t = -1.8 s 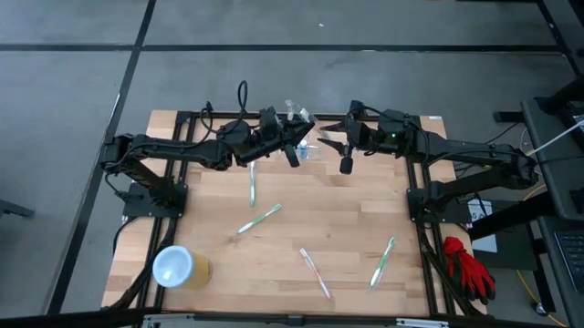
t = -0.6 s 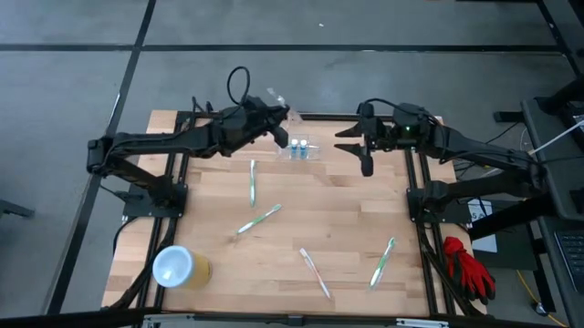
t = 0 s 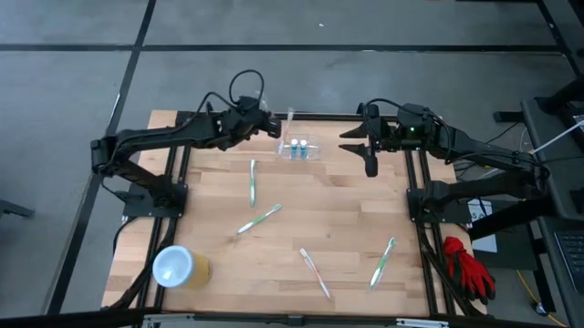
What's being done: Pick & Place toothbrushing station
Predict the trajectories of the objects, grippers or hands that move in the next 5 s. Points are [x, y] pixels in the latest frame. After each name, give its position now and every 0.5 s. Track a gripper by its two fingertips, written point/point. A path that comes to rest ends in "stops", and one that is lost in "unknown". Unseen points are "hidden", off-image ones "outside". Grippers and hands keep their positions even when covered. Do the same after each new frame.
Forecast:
orange and white toothbrush: [269, 114] [275, 124] [278, 129] [274, 129] [268, 126] [263, 124] stops
robot's left gripper: [270, 113]/[271, 113] [279, 120]/[280, 121] [280, 126]/[282, 127] [278, 126]/[282, 126] [274, 114]/[283, 114] [243, 100]/[252, 102] [242, 132]/[249, 136] [241, 138]/[247, 140] [234, 130]/[242, 130] [257, 183]/[261, 189] [273, 221]/[275, 228]
robot's right gripper: [339, 146]/[340, 136] [339, 145]/[339, 136] [339, 145]/[340, 136] [339, 145]/[340, 136] [338, 146]/[339, 137] [339, 147]/[340, 138] [345, 166]/[344, 157] [349, 173]/[347, 165] [349, 173]/[347, 165] [353, 177]/[352, 169] [354, 185]/[352, 178]

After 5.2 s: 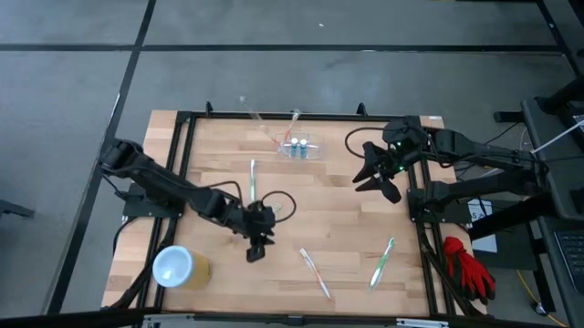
orange and white toothbrush: [316, 273] [316, 273] [316, 273] [316, 273] [316, 273] [316, 273] [320, 240] [313, 199] [289, 148] [283, 133] [281, 128]
robot's left gripper: [274, 234]/[275, 242] [290, 251]/[292, 256] [299, 244]/[303, 248] [297, 245]/[301, 248] [298, 247]/[301, 250] [302, 248]/[302, 248] [316, 233]/[316, 233] [305, 186]/[305, 186] [283, 138]/[283, 138] [280, 122]/[280, 122] [280, 120]/[280, 120]
robot's right gripper: [356, 191]/[353, 183] [359, 203]/[355, 195] [362, 208]/[357, 201] [362, 208]/[357, 201] [362, 208]/[357, 200] [361, 208]/[357, 200] [359, 205]/[354, 198] [354, 201]/[350, 192] [346, 189]/[343, 180] [340, 176]/[339, 166] [339, 172]/[339, 162]

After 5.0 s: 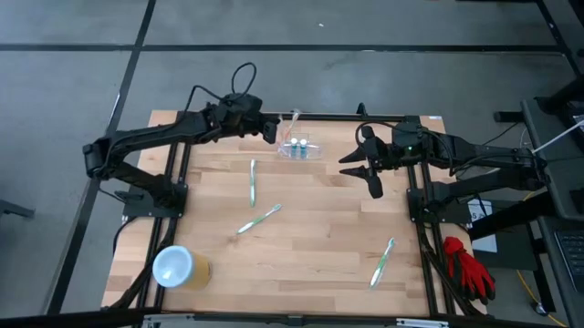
robot's left gripper: [280, 120]/[280, 120] [283, 125]/[283, 125] [280, 124]/[283, 126] [270, 107]/[277, 111] [253, 108]/[257, 113] [254, 169]/[256, 173] [252, 196]/[256, 202] [257, 210]/[262, 218] [248, 215]/[252, 223] [246, 223]/[249, 231] [247, 223]/[249, 229]
robot's right gripper: [339, 172]/[339, 162] [339, 172]/[339, 163] [339, 172]/[339, 163] [339, 172]/[339, 163] [338, 163]/[339, 153] [362, 185]/[362, 177] [367, 195]/[366, 188] [364, 194]/[363, 186] [359, 188]/[358, 180] [356, 183]/[355, 174] [356, 181]/[355, 172]

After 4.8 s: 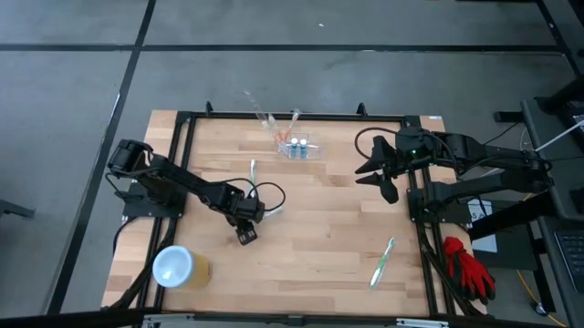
green and white toothbrush: [260, 218] [267, 215] [288, 188] [309, 158] [317, 162] [319, 164] [320, 164] [325, 161] [327, 141] [320, 122] [315, 114]
robot's left gripper: [246, 223]/[249, 231] [250, 225]/[250, 226] [276, 207]/[276, 207] [306, 169]/[306, 170] [314, 181]/[314, 182] [316, 182]/[316, 183] [316, 181]/[316, 182] [314, 176]/[314, 180] [273, 150]/[275, 154] [255, 144]/[257, 147] [258, 146]/[260, 149]
robot's right gripper: [356, 182]/[355, 174] [355, 180]/[354, 172] [345, 163]/[344, 154] [336, 154]/[334, 146] [334, 153]/[330, 145] [324, 153]/[320, 145] [323, 150]/[321, 147] [326, 145]/[325, 143] [326, 129]/[325, 127] [320, 103]/[320, 102] [312, 97]/[312, 96]

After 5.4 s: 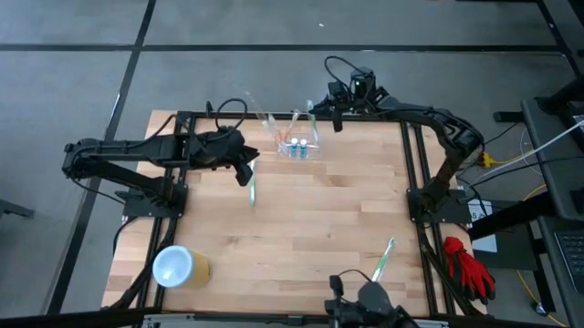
green and white toothbrush: [313, 123] [316, 137] stops
green and white toothbrush: [253, 183] [253, 183] [253, 183] [253, 183] [253, 183] [253, 183] [257, 181] [264, 178] [271, 175] [287, 166] [305, 157]
robot's left gripper: [258, 151]/[260, 153] [257, 160]/[258, 162] [257, 163]/[258, 164] [248, 156]/[249, 157] [223, 170]/[224, 170] [244, 186]/[250, 187] [249, 196]/[258, 197] [257, 193]/[258, 193] [264, 194]/[264, 194] [283, 169]/[283, 169] [313, 169]/[313, 169]
robot's right gripper: [309, 111]/[309, 110] [310, 127]/[310, 126] [310, 128]/[311, 123] [314, 118]/[314, 113] [320, 126]/[318, 119] [329, 145]/[327, 137] [330, 148]/[327, 139] [330, 149]/[327, 140] [327, 155]/[323, 146] [332, 148]/[322, 138] [327, 143]/[317, 135]

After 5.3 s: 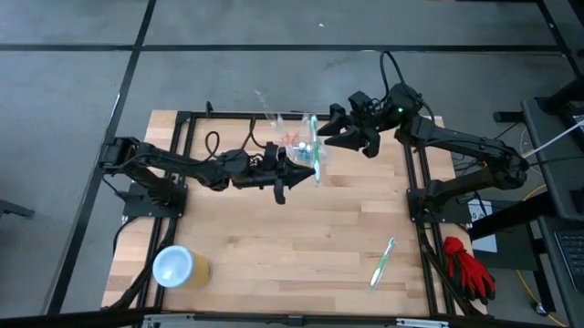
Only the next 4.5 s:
green and white toothbrush: [316, 151] [316, 152] [317, 152] [318, 153] [323, 149] [327, 141] [329, 124] [327, 130] [322, 138] [322, 138]
robot's left gripper: [315, 171]/[315, 171] [315, 172]/[315, 172] [315, 172]/[315, 172] [315, 173]/[315, 173] [315, 171]/[315, 171] [280, 149]/[283, 154] [250, 148]/[252, 150] [250, 150]/[250, 150] [247, 152]/[248, 153] [249, 155]/[249, 155]
robot's right gripper: [325, 141]/[316, 133] [321, 140]/[315, 133] [315, 140]/[309, 133] [314, 138]/[309, 133] [315, 136]/[315, 135] [322, 125]/[322, 124] [326, 103]/[326, 102] [324, 111]/[325, 110] [320, 125]/[321, 125] [318, 131]/[321, 127]

